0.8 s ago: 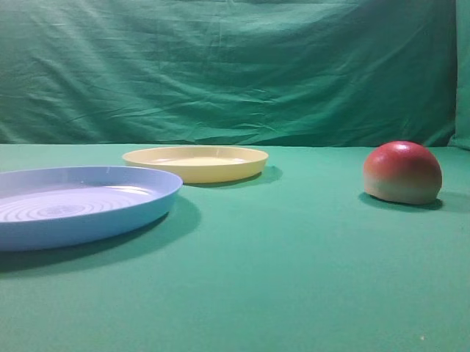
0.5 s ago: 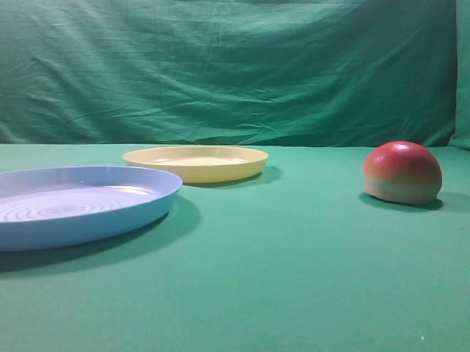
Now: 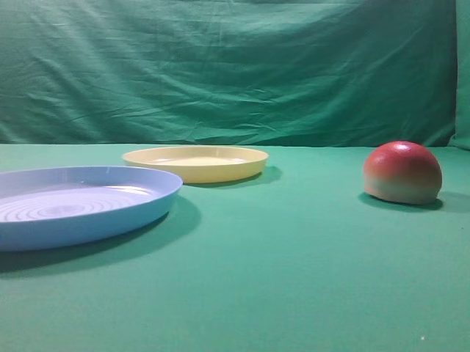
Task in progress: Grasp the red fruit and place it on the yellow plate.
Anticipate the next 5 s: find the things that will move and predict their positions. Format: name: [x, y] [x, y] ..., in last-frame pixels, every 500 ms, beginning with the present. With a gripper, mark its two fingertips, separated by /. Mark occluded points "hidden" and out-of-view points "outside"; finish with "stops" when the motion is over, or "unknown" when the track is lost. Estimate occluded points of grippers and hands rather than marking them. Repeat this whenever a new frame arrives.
red fruit: [402, 172] [402, 172] [402, 172] [402, 172] [402, 172] [402, 172] [402, 172] [400, 172] [396, 171] [304, 81] [217, 126]
black robot gripper: outside outside outside outside outside outside [404, 80]/[450, 83] [371, 126]/[426, 125] [373, 176]/[418, 167] [288, 94]/[323, 87] [199, 135]/[234, 129]

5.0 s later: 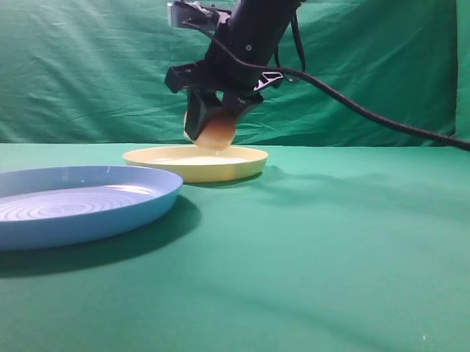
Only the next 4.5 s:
red fruit: [210, 130] [201, 147] stops
black robot gripper: [192, 139]/[227, 133] [176, 115]/[232, 107] outside outside outside outside outside outside outside outside

